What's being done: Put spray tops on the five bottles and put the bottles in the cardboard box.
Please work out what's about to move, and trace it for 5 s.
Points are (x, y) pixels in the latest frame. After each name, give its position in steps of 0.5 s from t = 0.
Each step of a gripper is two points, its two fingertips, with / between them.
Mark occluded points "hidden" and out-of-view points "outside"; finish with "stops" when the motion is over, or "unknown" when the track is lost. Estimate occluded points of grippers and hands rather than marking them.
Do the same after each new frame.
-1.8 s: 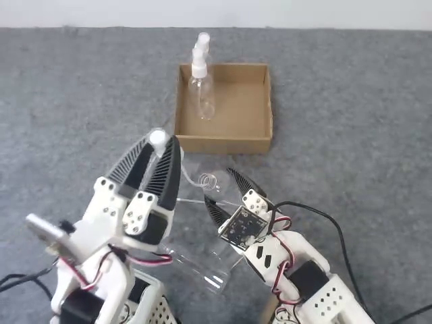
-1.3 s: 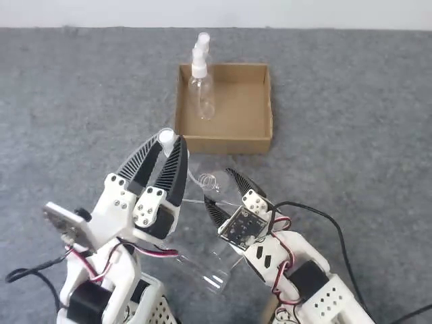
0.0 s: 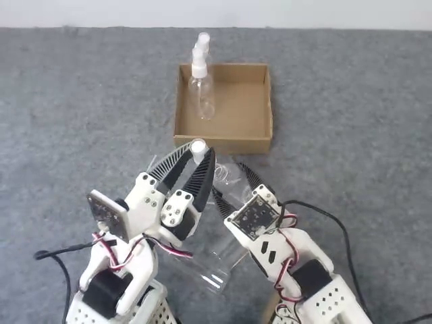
white spray top with tube: (207, 161) (214, 166) (221, 170) (224, 172) (225, 172) (225, 172) (225, 172) (225, 172) (224, 172) (220, 174) (225, 178)
left gripper: (192, 142)/(212, 148) (198, 148)/(222, 156) (205, 154)/(232, 164) (188, 147)/(217, 156) (182, 144)/(211, 153) (182, 144)/(211, 152) (181, 142)/(210, 150) (180, 140)/(208, 147) (159, 137)/(187, 141) (151, 133)/(178, 136) (182, 141)/(208, 150)

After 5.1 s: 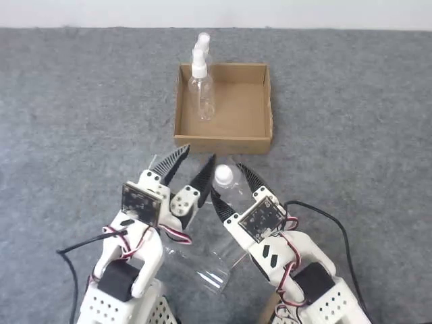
white spray top with tube: (226, 179) (231, 181) (236, 183) (238, 185) (243, 182) (255, 169) (243, 142) (219, 109) (203, 86) (199, 90) (199, 98)
clear plastic bottle: (232, 185) (234, 182) (235, 179) (236, 179) (241, 176) (250, 164) (238, 139) (216, 115) (203, 101) (201, 105) (201, 113)
left gripper: (189, 144)/(215, 154) (162, 142)/(189, 148) (135, 141)/(163, 142) (110, 152)/(137, 148) (95, 161)/(120, 155) stops
right gripper: (211, 186)/(236, 163) (213, 184)/(239, 162) (216, 182)/(241, 161) (217, 183)/(242, 161) (222, 181)/(248, 159) (229, 167)/(259, 147) (218, 144)/(249, 122) (198, 119)/(229, 101) (188, 105)/(218, 91) (186, 109)/(215, 95) (186, 116)/(216, 102)

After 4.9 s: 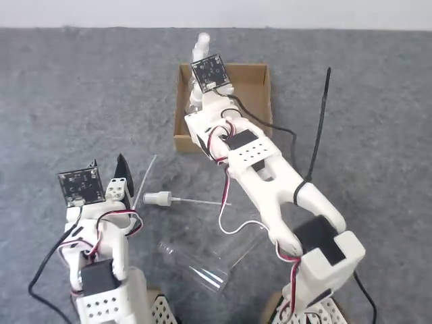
white spray top with tube: (198, 98) (200, 101) (196, 105) (201, 105) (190, 107) (191, 111) (205, 106) (207, 104) stops
clear plastic bottle: (201, 112) (203, 115) (199, 119) (202, 119) (195, 121) (197, 123) (207, 120) stops
right gripper: (186, 115)/(216, 102) (186, 117)/(217, 105) (184, 124)/(213, 110) (184, 125)/(216, 111) (180, 129)/(213, 113) (180, 129)/(217, 112) (184, 124)/(227, 106) (186, 131)/(230, 113) (189, 135)/(235, 118) (201, 145)/(246, 127) (219, 177)/(265, 158)

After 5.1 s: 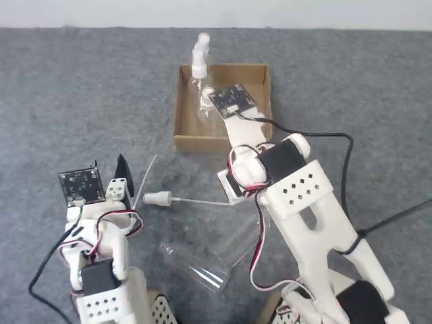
clear plastic bottle: (239, 243) (239, 243) (239, 243) (240, 245) (240, 247) (258, 232) (274, 221) (282, 219) (286, 219) stops
clear plastic bottle: (196, 268) (196, 268) (196, 268) (194, 270) (189, 275) (196, 267) (203, 260) stops
right gripper: (223, 184)/(269, 165) (223, 201)/(268, 190) (222, 217)/(267, 214) (225, 230)/(269, 227) (227, 226)/(271, 223) (242, 216)/(283, 204) (254, 207)/(293, 190) (256, 204)/(297, 190) (257, 201)/(300, 193) (266, 202)/(308, 198) (267, 209)/(304, 205)

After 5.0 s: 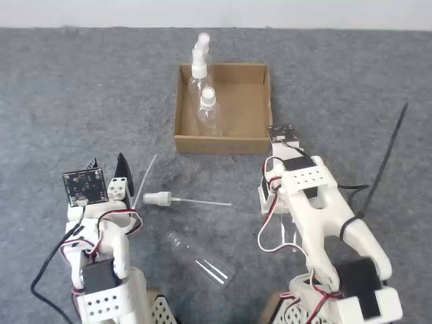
clear plastic bottle: (288, 219) (287, 218) (285, 217) (281, 214) (276, 201) (265, 191) (266, 179) (279, 167) (283, 163) stops
left gripper: (95, 158)/(121, 153) (95, 158)/(121, 153) (95, 158)/(121, 153) (95, 158)/(121, 153) (95, 158)/(121, 153) (95, 158)/(121, 153) (95, 158)/(121, 153) (93, 160)/(120, 155) (91, 164)/(125, 163) (93, 180)/(134, 177) (105, 193)/(146, 183)
right gripper: (267, 209)/(304, 205) (268, 204)/(301, 201) (269, 202)/(298, 199) (267, 200)/(292, 197) (261, 189)/(288, 185) (248, 175)/(279, 172) (248, 170)/(279, 170) (262, 159)/(295, 161) (266, 154)/(299, 158) stops

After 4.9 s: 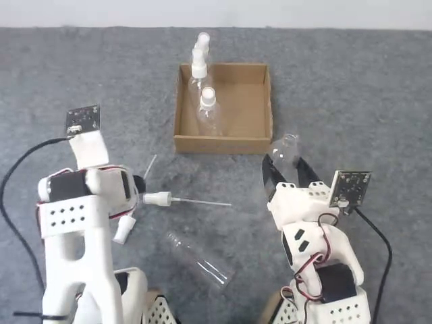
white spray top with tube: (177, 200) (177, 200) (177, 200) (175, 205) (173, 211) (171, 209) (168, 194) (164, 172) (157, 158) (151, 152) (144, 141)
left gripper: (101, 191)/(144, 182) (121, 203)/(156, 184) (132, 208)/(161, 187) (141, 206)/(160, 189) (147, 202)/(158, 192) (147, 196)/(157, 188) (144, 181)/(153, 173) (138, 158)/(147, 150) (129, 139)/(140, 130) (120, 127)/(131, 117) (108, 115)/(118, 107)

